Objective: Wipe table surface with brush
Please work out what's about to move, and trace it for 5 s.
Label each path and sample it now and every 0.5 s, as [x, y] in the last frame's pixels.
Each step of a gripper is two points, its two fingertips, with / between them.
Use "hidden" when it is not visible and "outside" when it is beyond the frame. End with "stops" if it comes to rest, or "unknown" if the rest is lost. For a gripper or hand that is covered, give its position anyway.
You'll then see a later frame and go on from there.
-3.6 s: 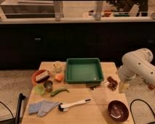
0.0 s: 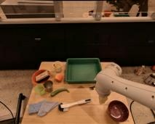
white dish brush: [74, 104] [74, 104] [74, 104] [74, 104] [74, 104] [74, 104] [74, 104] [74, 104] [74, 105] [75, 107] [76, 107]
robot's right gripper: [100, 101]/[95, 88] [96, 99]/[94, 95] [94, 101]/[94, 100] [97, 105]/[93, 98] [95, 111]/[85, 94] [89, 111]/[78, 94] [84, 111]/[75, 95] [81, 111]/[73, 95] [81, 110]/[75, 97] [80, 107]/[79, 103] [81, 104]/[81, 103]

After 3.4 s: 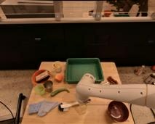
white dish brush: [74, 104] [74, 104] [75, 107] [77, 108] [76, 106] [75, 104] [77, 103] [80, 100] [77, 97] [76, 103] [82, 102]
robot's right gripper: [81, 111]/[73, 95] [81, 111]/[74, 96] [80, 107]/[78, 102] [81, 104]/[81, 103] [81, 102]/[81, 101] [81, 100]/[80, 99] [82, 100]/[82, 99] [87, 96]/[87, 95] [83, 94]/[82, 93] [81, 98]/[81, 97] [88, 99]/[88, 98]

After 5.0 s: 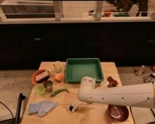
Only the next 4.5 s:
white dish brush: [82, 102] [83, 98] [79, 97] [77, 102] [81, 104] [84, 100] [82, 98] [79, 101] [81, 103] [83, 105]
robot's right gripper: [88, 99]/[88, 98] [89, 94]/[89, 93] [82, 93]/[82, 92] [81, 99]/[80, 98] [87, 102]/[86, 101] [91, 98]/[90, 97] [86, 96]/[86, 95] [81, 100]/[80, 99] [82, 103]/[81, 102] [86, 102]/[86, 101]

